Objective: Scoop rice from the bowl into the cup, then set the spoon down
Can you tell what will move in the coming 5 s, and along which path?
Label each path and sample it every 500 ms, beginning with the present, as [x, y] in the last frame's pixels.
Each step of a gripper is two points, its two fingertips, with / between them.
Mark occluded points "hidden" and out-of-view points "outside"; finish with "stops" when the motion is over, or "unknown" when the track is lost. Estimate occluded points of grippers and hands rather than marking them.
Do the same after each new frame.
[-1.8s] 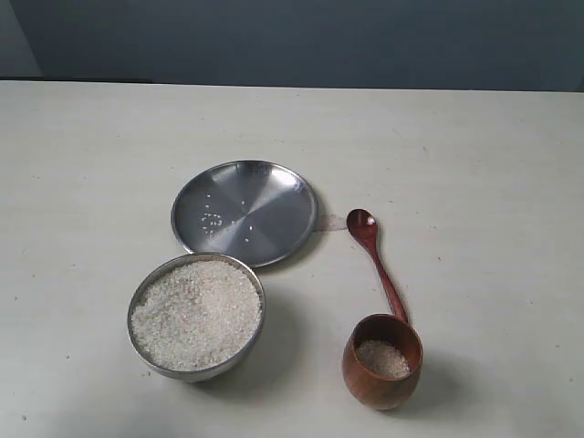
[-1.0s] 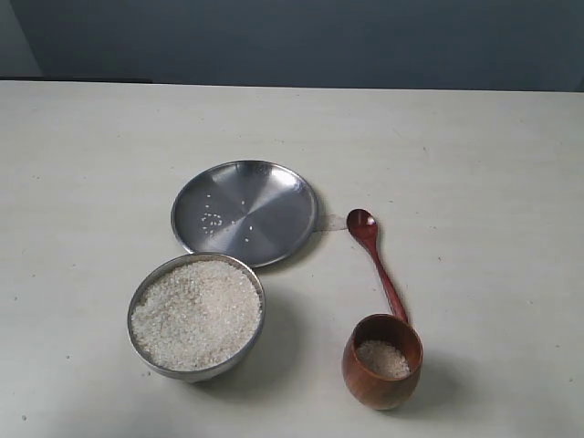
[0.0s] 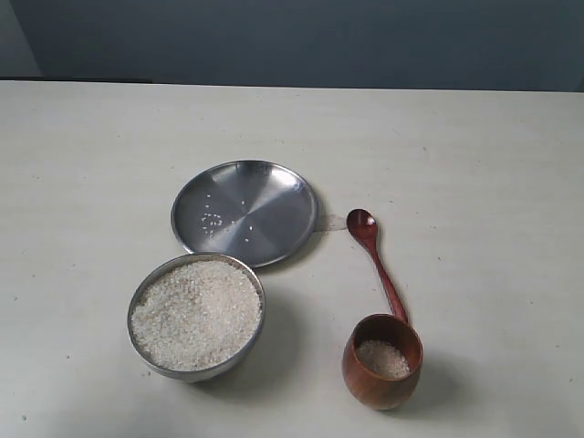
robot's right gripper: outside outside outside outside outside outside outside [439, 190]/[439, 190] [398, 255]/[398, 255] [367, 286]/[395, 275] [372, 308]/[401, 296]

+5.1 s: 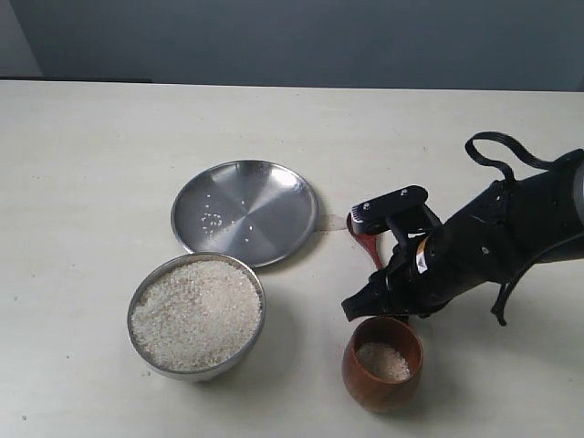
red wooden spoon: [379, 265] [371, 265] [366, 214] [329, 199] [272, 241] [261, 278] [257, 296] [249, 307] [241, 307] [235, 313] [235, 316]
robot's right gripper: [373, 310]/[401, 298] [381, 306]/[394, 300] [389, 273]/[402, 266] [360, 223]/[370, 209] [328, 268]/[329, 249] [310, 285]/[308, 266] [303, 313]/[302, 293] [295, 332]/[296, 312] [286, 346]/[290, 325] [282, 359]/[288, 339] [270, 367]/[277, 347]

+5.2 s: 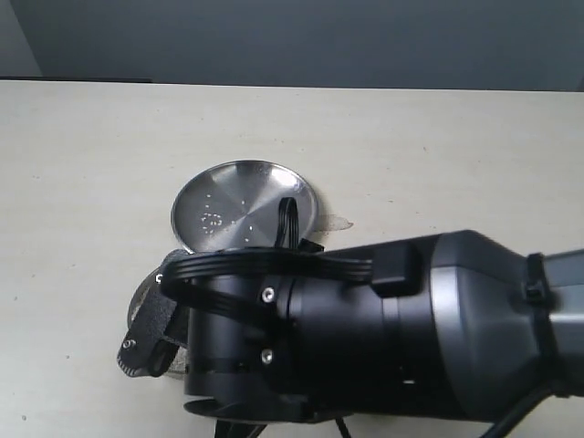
red wooden spoon: [235, 318] [237, 303] [235, 303] [256, 272] [325, 277] [403, 294] [464, 333] [478, 328] [473, 346] [474, 345] [477, 339]
robot's right gripper: [268, 364]/[276, 344] [265, 342]/[277, 324] [262, 348]/[275, 331] [282, 317]/[295, 301] [376, 304]/[385, 287] [472, 347]/[477, 326] [532, 392]/[539, 371] [543, 385]/[551, 365] [543, 402]/[550, 381] [548, 392]/[554, 370] [551, 386]/[556, 364]

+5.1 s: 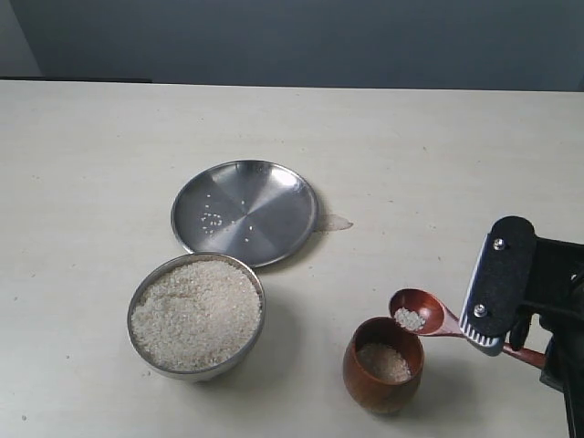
red wooden spoon: [478, 338] [476, 344] [478, 340] [478, 334] [470, 320] [457, 314] [453, 318] [453, 328] [460, 340] [460, 331] [461, 313]
robot's right gripper: [551, 386]/[556, 364] [555, 383]/[556, 360] [562, 369]/[562, 346] [562, 369]/[561, 346] [561, 349]/[558, 326] [536, 329]/[533, 306] [529, 345]/[527, 322] [533, 352]/[531, 328] [533, 374]/[531, 350] [544, 352]/[544, 329] [535, 343]/[534, 320]

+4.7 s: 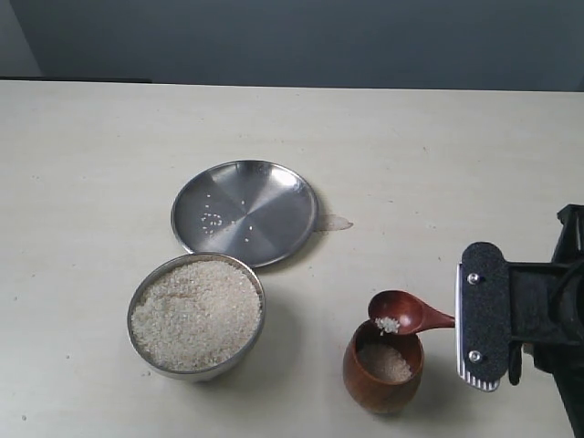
red wooden spoon: [456, 322] [462, 311] [459, 315] [456, 312] [462, 306] [419, 320] [369, 155] [316, 149] [263, 143] [259, 171] [261, 196]
robot's right gripper: [534, 352]/[533, 329] [541, 338]/[539, 315] [544, 338]/[541, 314] [543, 333]/[539, 309] [549, 328]/[545, 305] [491, 351]/[490, 327] [401, 222]/[416, 208] [340, 162]/[354, 154] [268, 175]/[280, 169] [269, 211]/[281, 207] [263, 228]/[275, 224]

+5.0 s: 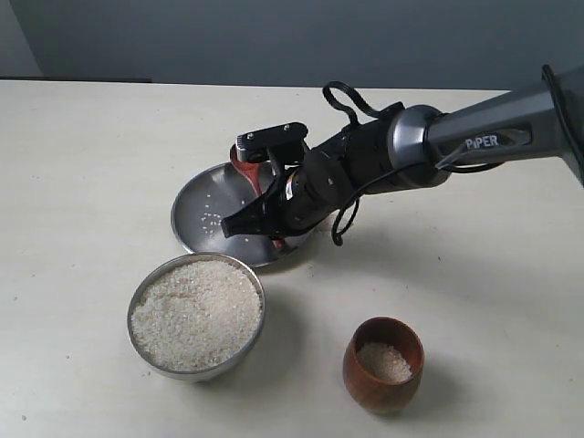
robot's right gripper: [262, 229]/[275, 225] [256, 224]/[275, 217] [283, 178]/[284, 177] [336, 175]/[336, 175] [388, 184]/[388, 184] [381, 179]/[381, 179] [437, 83]/[437, 83] outside outside outside outside

